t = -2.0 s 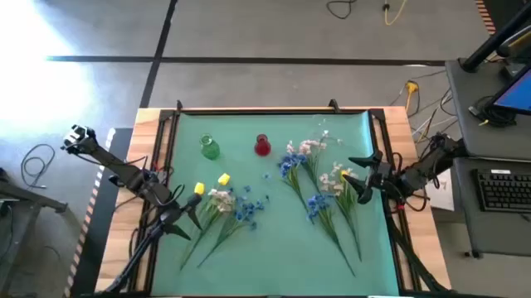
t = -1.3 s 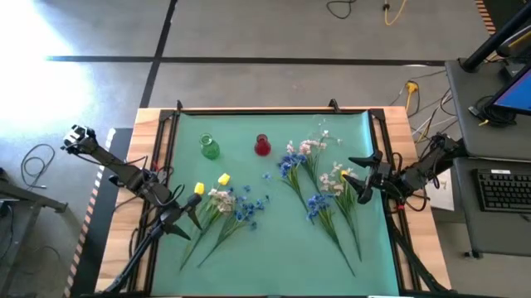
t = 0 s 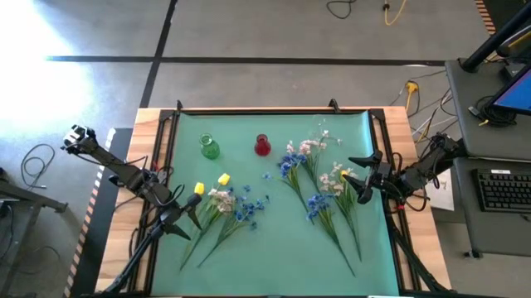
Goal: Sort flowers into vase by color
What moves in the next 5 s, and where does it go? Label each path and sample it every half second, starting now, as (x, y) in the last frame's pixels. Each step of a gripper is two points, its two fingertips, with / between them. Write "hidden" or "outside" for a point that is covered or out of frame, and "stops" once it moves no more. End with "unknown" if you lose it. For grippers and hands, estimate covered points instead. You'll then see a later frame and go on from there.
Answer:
robot's left gripper: (200, 231)/(190, 240) (200, 231)/(190, 240) (211, 216)/(204, 228) (217, 189)/(215, 202) (226, 196)/(228, 204) (231, 201)/(238, 209) (220, 214)/(226, 220) (223, 224)/(224, 226) (225, 224)/(235, 234) (226, 225)/(234, 233) (231, 230)/(231, 230)

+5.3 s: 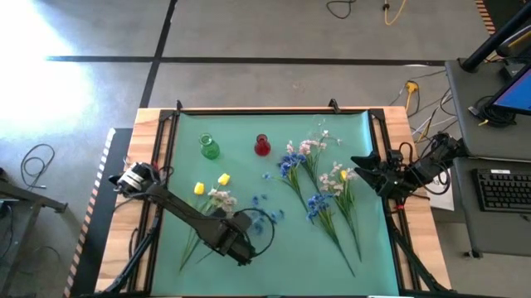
blue flower bunch: (246, 227) (262, 189) (278, 152) (275, 123) (261, 100) (263, 105) (265, 109) (278, 113) (279, 112) (277, 108) (277, 108)
robot's left gripper: (238, 232)/(238, 232) (268, 193)/(268, 193) (287, 153)/(287, 153) (268, 120)/(268, 120) (262, 113)/(262, 113) (265, 118)/(265, 118) (264, 123)/(265, 124) (264, 128)/(269, 136) (258, 130)/(265, 141) (249, 176)/(252, 186) (220, 201)/(227, 210)

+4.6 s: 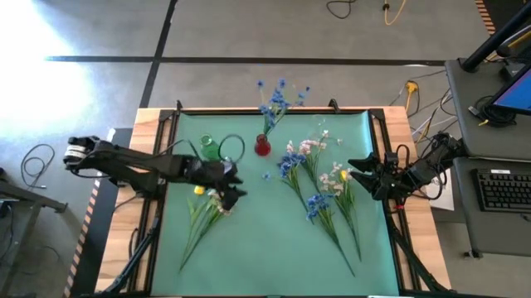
yellow tulip: (193, 217) (193, 217) (193, 217) (193, 217) (193, 217) (194, 217) (202, 208) (215, 193) (226, 171) (211, 140) (193, 121)
robot's left gripper: (242, 184)/(246, 194) (217, 205)/(224, 213) (194, 211)/(204, 217) (188, 214)/(198, 219) (189, 216)/(198, 220) (192, 216)/(194, 217) (193, 214)/(193, 214) (217, 196)/(217, 196) (240, 181)/(240, 181) (223, 138)/(223, 138) (194, 118)/(194, 118)
robot's right gripper: (349, 175)/(348, 163) (349, 179)/(346, 168) (344, 184)/(342, 173) (341, 187)/(340, 175) stops

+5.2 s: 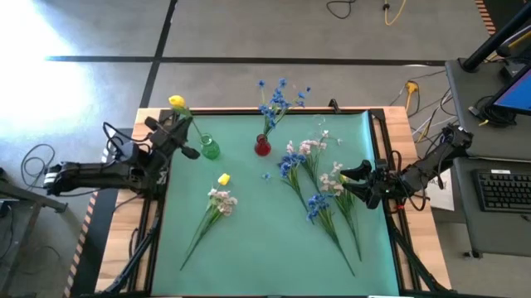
yellow tulip: (188, 118) (188, 116) (189, 117) (202, 132) (202, 138) (210, 159) (244, 212) stops
green glass vase: (210, 147) (210, 147) (210, 147) (210, 147) (210, 148) (213, 153) (224, 171) (236, 168) (237, 168) (237, 168) hidden
robot's left gripper: (190, 116)/(191, 116) (189, 114)/(189, 114) (193, 116)/(196, 118) (194, 121)/(203, 126) (198, 131)/(209, 140) (202, 158)/(210, 166) (196, 155)/(205, 162) (206, 157)/(211, 169) (217, 167)/(220, 179) (231, 173)/(228, 185) (236, 173)/(229, 184)

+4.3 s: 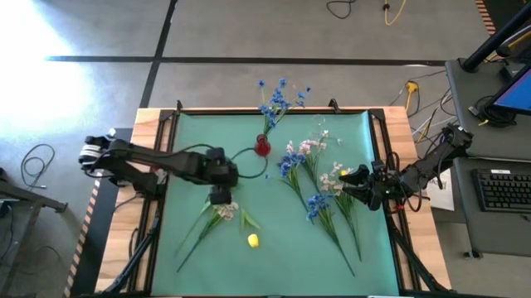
yellow tulip: (246, 214) (246, 214) (246, 214) (247, 214) (252, 211) (259, 207) stops
robot's left gripper: (227, 170)/(228, 183) (235, 175)/(229, 186) (235, 171)/(228, 181) (237, 174)/(229, 184) (238, 176)/(236, 180) (239, 177)/(237, 180) (245, 176)/(241, 184) (246, 177)/(242, 184) (245, 179)/(244, 181) (247, 177)/(244, 185) (248, 177)/(244, 188)

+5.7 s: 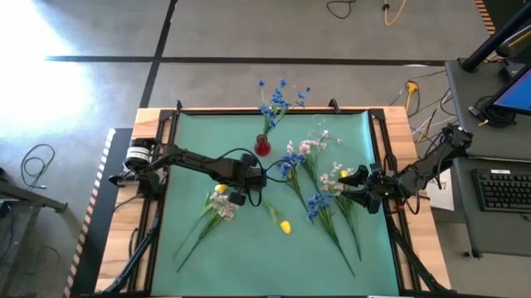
yellow tulip: (267, 204) (273, 201) (279, 192) (282, 186) (281, 181) (275, 165) (240, 140) (215, 127) (211, 134) (220, 132) (232, 127)
green glass vase: hidden hidden hidden hidden hidden (232, 154) (224, 135) (223, 135) (217, 143) (218, 145) (221, 145)
robot's left gripper: (250, 177)/(248, 183) (253, 175)/(251, 181) (255, 167)/(254, 174) (256, 167)/(255, 173) (253, 164)/(253, 170) (245, 151)/(246, 158) (230, 125)/(233, 131) (227, 119)/(230, 124) (215, 131)/(219, 136) (223, 133)/(227, 137) (224, 132)/(228, 136)
robot's right gripper: (340, 195)/(338, 183) (340, 195)/(338, 183) (340, 196)/(338, 184) (341, 196)/(338, 183) (340, 201)/(336, 187) (340, 201)/(336, 185) (340, 201)/(336, 185) (336, 204)/(333, 188) stops

